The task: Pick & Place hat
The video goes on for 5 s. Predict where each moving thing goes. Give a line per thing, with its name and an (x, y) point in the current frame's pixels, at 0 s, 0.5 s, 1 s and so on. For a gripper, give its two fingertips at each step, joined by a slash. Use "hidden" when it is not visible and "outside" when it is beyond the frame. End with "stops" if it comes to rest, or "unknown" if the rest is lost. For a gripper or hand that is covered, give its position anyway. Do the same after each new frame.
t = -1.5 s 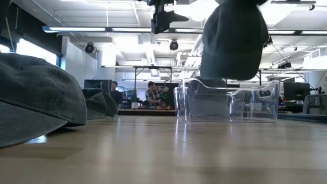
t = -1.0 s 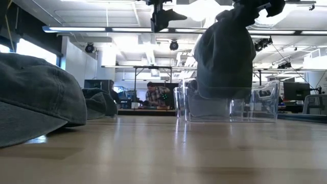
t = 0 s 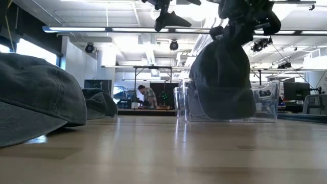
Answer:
dark gray baseball cap: (222, 79) (220, 83) (219, 86) (220, 89) (221, 90) stops
robot's left gripper: (191, 25)/(200, 5) (188, 29)/(198, 11) (185, 49)/(195, 35) (184, 49)/(194, 37) (186, 47)/(196, 33) (185, 47)/(194, 32) (141, 51)/(154, 39) (83, 48)/(94, 42) (60, 48)/(74, 41) (56, 32)/(62, 12) (33, 65)/(19, 49)
robot's right gripper: (227, 58)/(225, 59) (226, 67)/(222, 67) (229, 67)/(221, 69) (229, 72)/(222, 74) (233, 70)/(224, 73) (224, 59)/(219, 63) (208, 48)/(207, 56) (193, 24)/(191, 35) outside/(199, 15) outside outside

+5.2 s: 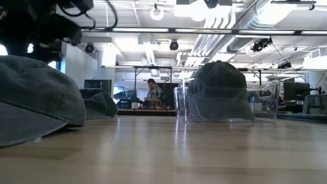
dark gray baseball cap: (34, 99) (45, 98) (69, 90) (146, 54) (160, 64) (165, 74) (178, 66) (179, 52) (172, 54) (186, 34) (206, 8)
robot's left gripper: (33, 79)/(15, 66) (47, 85)/(36, 76) (64, 66)/(64, 65) outside (145, 6)/(145, 6) (149, 13)/(149, 13) outside outside outside outside outside
robot's right gripper: outside outside outside outside outside (210, 34)/(198, 48) (212, 16)/(204, 25) outside outside/(174, 25) outside outside

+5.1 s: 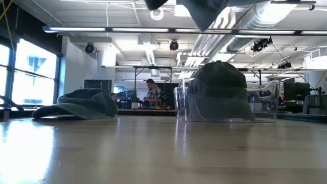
dark gray baseball cap: (209, 3) hidden hidden hidden hidden (249, 52) (257, 92) (262, 103) (267, 102) (271, 97) (273, 98)
robot's left gripper: outside outside outside outside outside outside (210, 58)/(211, 34) (199, 61)/(201, 33) (205, 73)/(209, 52) (224, 66)/(226, 29) (226, 63)/(229, 21)
robot's right gripper: outside outside outside outside outside (302, 36)/(300, 37) outside/(324, 113) outside/(309, 114) (299, 89)/(291, 97) outside outside

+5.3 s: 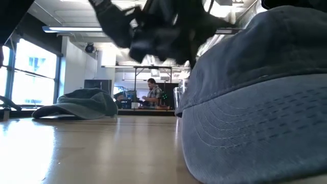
dark gray baseball cap: (273, 98) (268, 79) hidden (317, 28) (304, 57) (299, 35) (225, 1) (250, 4) (255, 15) (265, 39) (272, 65)
robot's left gripper: (242, 74)/(241, 25) (237, 11)/outside outside outside outside outside outside outside outside outside (227, 57)/(221, 48)
robot's right gripper: (326, 33)/(324, 35) outside outside outside outside/(267, 98) outside/(252, 92) outside outside outside outside outside/(306, 103)

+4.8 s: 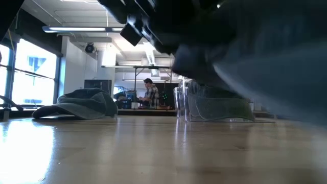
dark gray baseball cap: (271, 54) (274, 82) (273, 107) (258, 113) (252, 107) (257, 96) (261, 92) (273, 82) (273, 77) (273, 73) (274, 69)
robot's left gripper: (224, 32)/(224, 32) (208, 87)/(198, 66) (203, 68)/(194, 42) (173, 62)/(170, 41) (152, 92)/(157, 85) (169, 61)/(174, 48) (168, 62)/(178, 40) (199, 9)/outside (233, 23)/outside (246, 25)/outside outside
robot's right gripper: outside outside/(304, 103) outside/(290, 84) (261, 61)/(246, 99) (233, 47)/(221, 86) (234, 50)/(229, 88) (244, 24)/(233, 52) (261, 11)/(258, 17) (260, 17)/(259, 18) (255, 12)/(255, 12) (250, 48)/(249, 50)

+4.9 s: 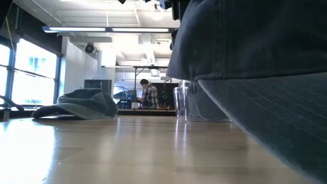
dark gray baseball cap: (273, 69) (277, 69) (280, 69) (284, 69) (278, 62) (277, 57) (277, 55) (274, 60) (278, 65) (275, 68) (272, 61)
robot's left gripper: outside outside outside outside (231, 14)/outside outside outside outside outside (230, 18)/outside (225, 18)/outside
robot's right gripper: (249, 41)/(249, 42) (297, 3)/(265, 41) (314, 9)/(268, 48) outside outside outside outside outside/(309, 39) outside outside outside

